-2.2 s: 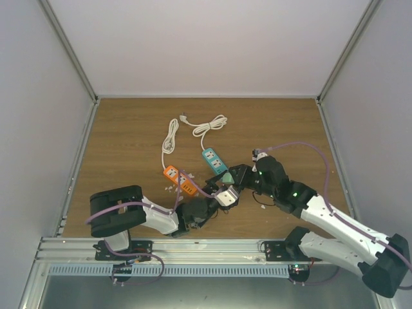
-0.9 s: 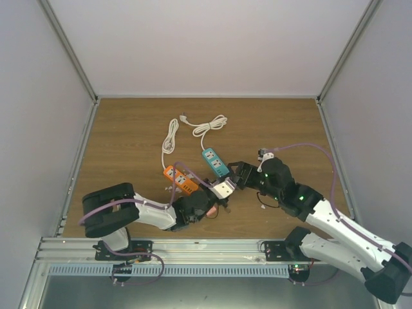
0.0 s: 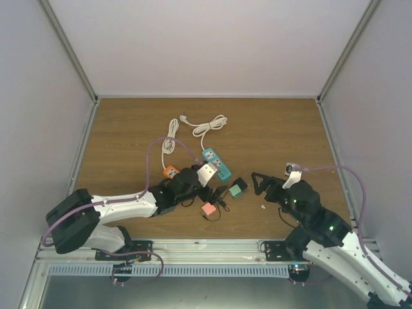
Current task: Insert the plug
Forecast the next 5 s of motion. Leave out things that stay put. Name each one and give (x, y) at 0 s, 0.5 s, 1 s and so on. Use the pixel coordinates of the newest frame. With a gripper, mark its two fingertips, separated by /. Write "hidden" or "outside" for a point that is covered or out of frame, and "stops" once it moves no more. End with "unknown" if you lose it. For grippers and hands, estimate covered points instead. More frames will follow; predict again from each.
pink cube plug: (209, 209) (209, 209) (209, 209) (209, 209) (209, 209) (209, 209) (209, 209) (208, 208) (205, 192) stops
black power adapter: (240, 184) (240, 184) hidden hidden hidden (234, 180) hidden hidden (240, 170) stops
robot's left gripper: (210, 170)/(227, 186) (191, 167)/(211, 177) (177, 160)/(196, 165) (182, 133)/(199, 138) (186, 88)/(202, 95) (181, 148)/(194, 153) (174, 151)/(186, 162) (171, 158)/(183, 169) (169, 161)/(182, 172) stops
robot's right gripper: (252, 174)/(271, 179) (236, 187)/(255, 188) (227, 192)/(247, 190) (226, 188)/(239, 186) (223, 178)/(241, 173) (230, 193)/(248, 189) (229, 200)/(244, 195) (224, 194)/(233, 190) (225, 192)/(237, 187) (218, 188)/(238, 180) (221, 186)/(236, 181)

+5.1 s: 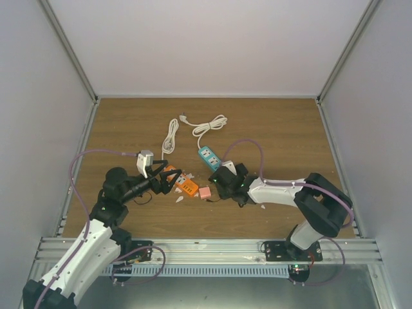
green cube plug: hidden hidden hidden hidden hidden (225, 180) (217, 190) stops
robot's left gripper: (167, 162)/(181, 171) (166, 161)/(180, 171) (166, 161)/(180, 171) (166, 161)/(180, 170) (166, 161)/(180, 171) (179, 170)/(190, 177) (196, 179)/(205, 187) (203, 184)/(211, 192) (210, 189)/(216, 197) (214, 192)/(218, 198) (216, 193)/(217, 195)
robot's right gripper: (221, 186)/(236, 181) (224, 188)/(240, 183) (227, 186)/(243, 182) (229, 187)/(238, 184) (228, 185)/(238, 182) (225, 185)/(235, 181) (216, 200)/(226, 194) stops

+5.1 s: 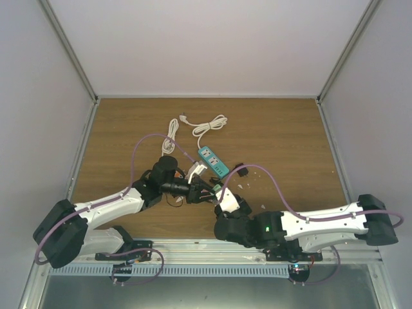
green cube plug: (217, 189) (207, 168) (193, 149) hidden hidden hidden hidden hidden hidden hidden hidden
robot's left gripper: (216, 193)/(218, 195) (210, 176)/(213, 178) (189, 150)/(195, 151) (168, 159)/(174, 158) (155, 175)/(160, 172) (165, 173)/(170, 169) (168, 175)/(173, 171) (166, 173)/(170, 169) (169, 171)/(173, 167) stops
robot's right gripper: (217, 201)/(227, 193) (234, 193)/(261, 188) (238, 194)/(265, 191) (225, 204)/(250, 196) (221, 204)/(246, 197) (221, 205)/(246, 198) stops

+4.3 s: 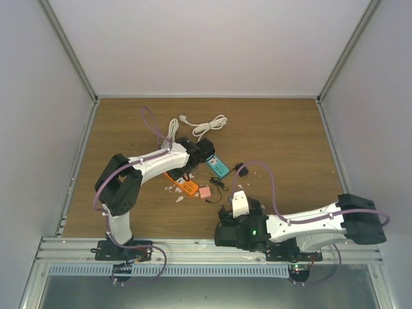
robot's left gripper: (170, 170)/(174, 166) (170, 169)/(175, 165) (170, 170)/(175, 166) (170, 170)/(175, 167) (170, 171)/(175, 167) (165, 180)/(181, 166) (166, 167)/(187, 155) (160, 164)/(185, 163) (151, 162)/(175, 162) (148, 161)/(171, 160) (148, 161)/(170, 161)
robot's right gripper: (224, 206)/(249, 199) (224, 206)/(249, 199) (223, 207)/(248, 199) (224, 207)/(248, 199) (223, 207)/(248, 199) (223, 208)/(248, 200) (222, 207)/(247, 199) (211, 202)/(233, 190) (200, 188)/(220, 174) (200, 210)/(209, 188) (206, 195)/(210, 176)

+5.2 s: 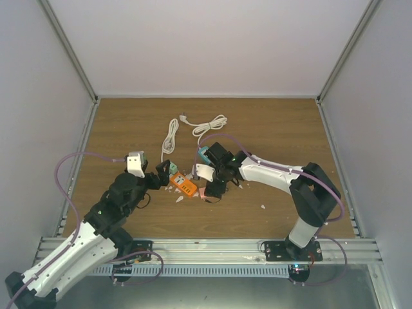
pink cube plug: (205, 192) (205, 189) hidden (202, 182) (201, 182) (200, 182) hidden hidden (208, 185) (212, 191) (215, 193)
robot's left gripper: (147, 161)/(169, 161) (145, 161)/(168, 160) (144, 161)/(167, 160) (144, 162)/(166, 160) (144, 162)/(166, 160) (144, 162)/(166, 160) (144, 162)/(166, 160) (144, 162)/(166, 160) (155, 164)/(176, 165) (182, 170)/(198, 178) (196, 180)/(207, 190)
robot's right gripper: (206, 195)/(209, 177) (206, 196)/(208, 181) (200, 184)/(202, 177) (199, 187)/(205, 171) (197, 178)/(206, 166) (195, 183)/(204, 173) (200, 188)/(209, 179) (200, 187)/(207, 180) (203, 191)/(210, 182) (213, 197)/(221, 188) (213, 202)/(222, 193)

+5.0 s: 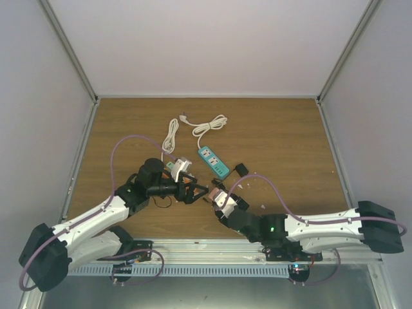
pink cube plug: (216, 193) (216, 192) (216, 192) (216, 192) (216, 192) (213, 190) (196, 179) (164, 171) hidden hidden hidden
robot's left gripper: (197, 181)/(208, 190) (203, 186)/(213, 196) (208, 188)/(217, 198) (211, 189)/(218, 197) (213, 193)/(219, 199) (215, 194)/(218, 197) (191, 175)/(196, 176) (159, 175)/(165, 172) (165, 181)/(170, 176) (172, 180)/(177, 176) (176, 177)/(181, 173)
robot's right gripper: (214, 201)/(222, 192) (215, 200)/(223, 191) (214, 199)/(222, 190) (213, 201)/(221, 192) (212, 202)/(220, 193) (212, 202)/(223, 191) (225, 190)/(250, 176) (232, 188)/(257, 178) (229, 190)/(254, 180) stops

